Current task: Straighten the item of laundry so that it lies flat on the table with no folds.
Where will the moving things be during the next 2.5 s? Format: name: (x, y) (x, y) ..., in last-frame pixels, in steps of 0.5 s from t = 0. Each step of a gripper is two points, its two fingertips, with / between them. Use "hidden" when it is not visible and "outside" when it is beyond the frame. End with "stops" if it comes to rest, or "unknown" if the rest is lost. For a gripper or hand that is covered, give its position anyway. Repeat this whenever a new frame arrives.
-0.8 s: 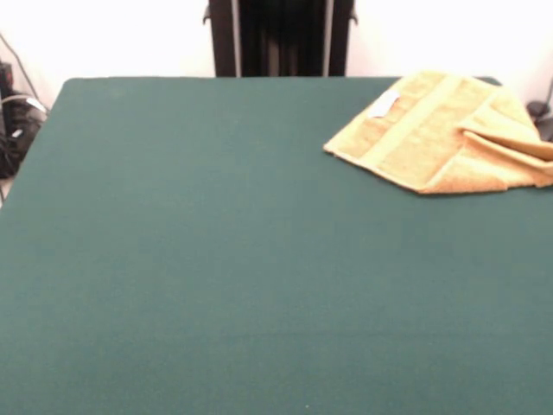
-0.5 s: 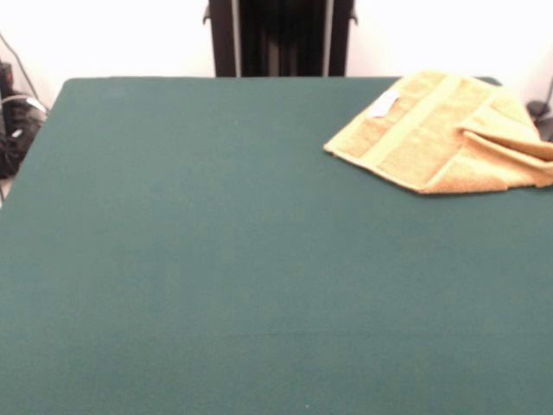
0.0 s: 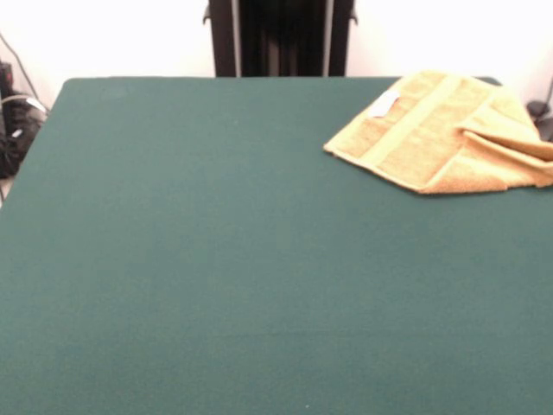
robot gripper: outside outside outside outside (337, 30)/(392, 36) (213, 129)/(266, 139)

